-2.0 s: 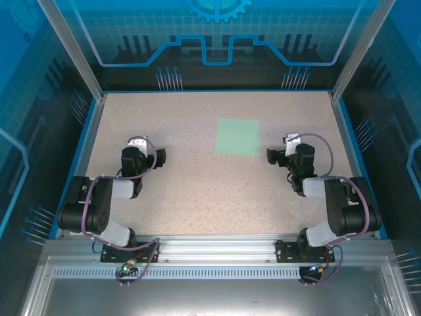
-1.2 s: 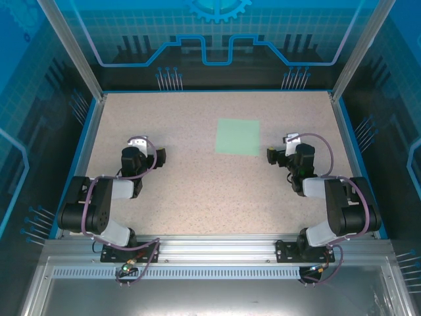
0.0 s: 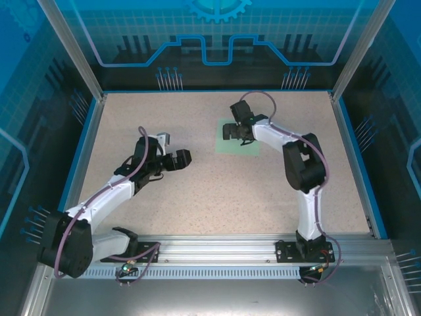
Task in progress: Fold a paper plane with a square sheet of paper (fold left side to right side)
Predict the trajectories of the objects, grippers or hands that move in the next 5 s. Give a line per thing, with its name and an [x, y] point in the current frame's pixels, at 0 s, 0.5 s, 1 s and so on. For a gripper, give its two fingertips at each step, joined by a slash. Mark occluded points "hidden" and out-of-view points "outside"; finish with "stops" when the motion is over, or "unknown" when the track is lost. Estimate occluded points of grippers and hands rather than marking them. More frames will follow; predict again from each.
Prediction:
light green paper sheet: [237, 137] [237, 140] [230, 169] [230, 169] [230, 169] [230, 169] [229, 169] [226, 168] [225, 161] [221, 155] [220, 164]
robot's left gripper: [170, 158]/[189, 155] [172, 160]/[191, 157] [174, 160]/[192, 157] [199, 169]/[208, 167] [208, 180]/[214, 179] [209, 182]/[214, 182] [208, 182]/[214, 181] [193, 166]/[204, 164] [180, 161]/[191, 159] [191, 151]/[197, 156] [203, 157]/[203, 157]
robot's right gripper: [229, 134]/[249, 134] [226, 145]/[247, 145] [219, 174]/[240, 172] [230, 166]/[252, 166] [230, 159]/[252, 157] [227, 164]/[248, 162] [229, 170]/[242, 167] [229, 170]/[236, 168] [225, 163]/[228, 162] [225, 158]/[226, 156] [226, 160]/[232, 156]

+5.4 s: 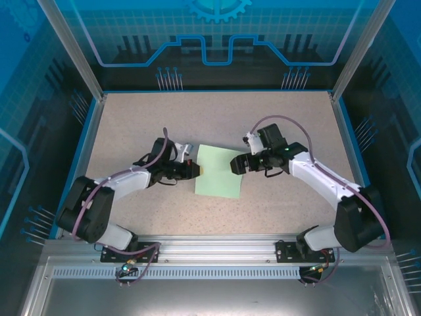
light green paper sheet: [219, 172] [215, 178] [221, 177] [224, 176] [225, 176] [226, 175] stops
robot's left gripper: [202, 172]/[202, 172] [197, 178]/[197, 178] [204, 175]/[211, 173] [214, 176]/[222, 174] [216, 177]/[220, 176] [211, 176]/[219, 174] [209, 176]/[218, 174] [217, 176]/[226, 174] [218, 175]/[226, 175] stops
robot's right gripper: [233, 167]/[249, 164] [230, 178]/[232, 178] [230, 179]/[232, 179] [229, 174]/[237, 175] [222, 167]/[229, 169] [225, 166]/[226, 166] [232, 170]/[232, 170] [235, 172]/[236, 173] [238, 169]/[245, 170] [252, 167]/[261, 169] [250, 171]/[259, 173]

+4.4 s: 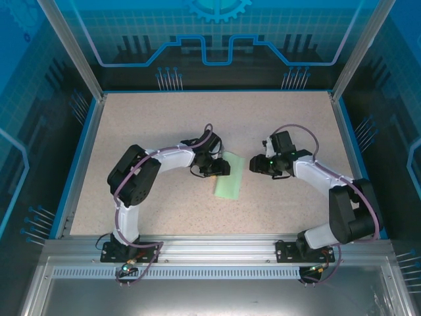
robot's right gripper: [252, 167]/[260, 169] [251, 171]/[260, 173] [250, 171]/[259, 173] [248, 171]/[257, 174] [247, 172]/[256, 174] [246, 172]/[255, 175] [245, 173]/[253, 175] stops

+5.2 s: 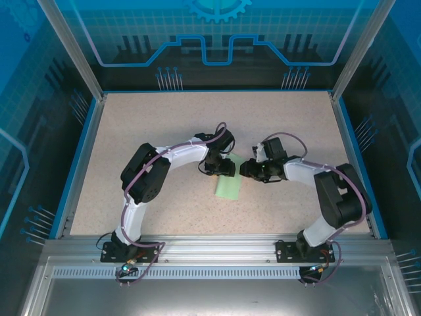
robot's right gripper: [240, 172]/[244, 174] [236, 174]/[239, 176] [236, 174]/[240, 176] [236, 174]/[240, 176] [236, 174]/[240, 176] [241, 167]/[248, 169] [248, 167]/[257, 170] [250, 168]/[258, 171] [250, 170]/[258, 172] [249, 170]/[257, 172] [239, 175]/[240, 175]

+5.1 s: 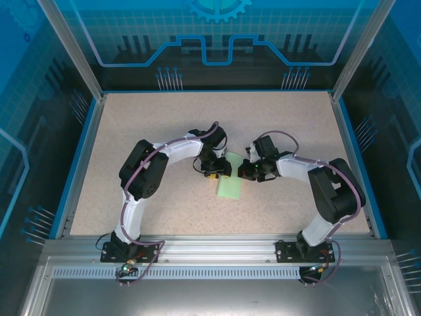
robot's left gripper: [217, 178]/[227, 178] [217, 178]/[227, 178] [214, 171]/[226, 171] [228, 169]/[233, 169] [223, 178]/[227, 177] [216, 176]/[220, 176] [225, 176]/[229, 175] [224, 180]/[228, 180] [224, 180]/[228, 180] [223, 181]/[227, 181] [219, 192]/[224, 193]
robot's right gripper: [238, 175]/[238, 175] [239, 178]/[239, 178] [239, 178]/[239, 178] [239, 178]/[239, 178] [239, 178]/[239, 178] [239, 178]/[239, 178] [239, 178]/[239, 178] [238, 177]/[238, 177] [233, 161]/[233, 161] [233, 165]/[233, 165] [233, 165]/[233, 165]

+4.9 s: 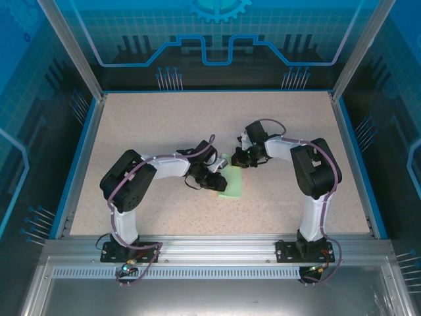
robot's left gripper: [220, 190]/[225, 191] [217, 201]/[222, 202] [221, 170]/[226, 170] [224, 169]/[229, 169] [224, 169]/[229, 169] [224, 169]/[230, 169] [225, 169]/[230, 168] stops
robot's right gripper: [233, 165]/[233, 165] [232, 165]/[232, 165] [232, 164]/[232, 164] [232, 162]/[234, 162] [238, 172]/[243, 173] [237, 179]/[243, 181] [236, 180]/[242, 182] [236, 180]/[240, 182] [238, 182]/[240, 182] stops

